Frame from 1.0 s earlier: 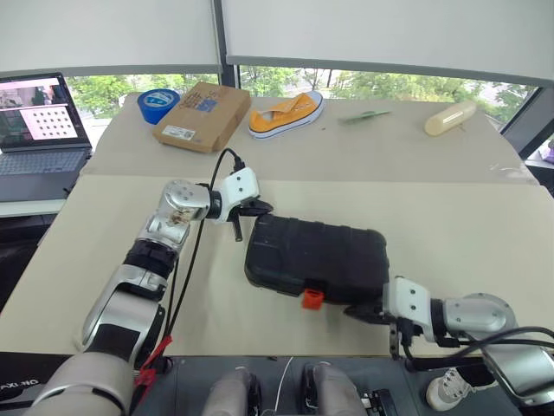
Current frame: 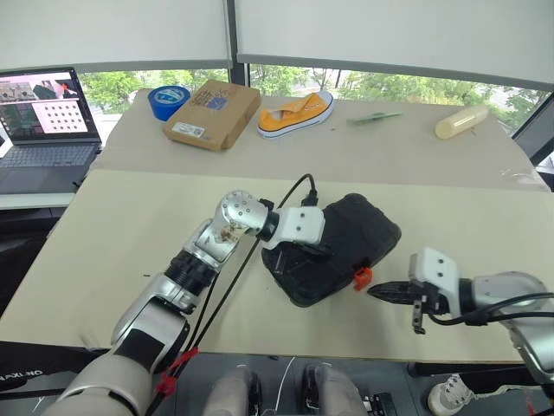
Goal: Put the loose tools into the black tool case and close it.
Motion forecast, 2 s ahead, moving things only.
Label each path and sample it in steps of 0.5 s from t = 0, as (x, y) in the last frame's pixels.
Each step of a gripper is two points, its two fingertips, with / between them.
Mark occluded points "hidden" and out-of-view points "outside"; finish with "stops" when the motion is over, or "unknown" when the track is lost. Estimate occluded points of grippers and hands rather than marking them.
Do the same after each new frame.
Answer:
black tool case with orange latch: (331, 250) (329, 248) (321, 243) stops
left gripper: (332, 251)/(330, 255) (330, 249)/(327, 253) (330, 246)/(327, 250) (332, 245)/(330, 249) (231, 231)/(234, 261)
right gripper: (367, 290)/(368, 293) (353, 282)/(354, 286) (354, 270)/(355, 272) (346, 244)/(348, 247) (424, 246)/(418, 274)

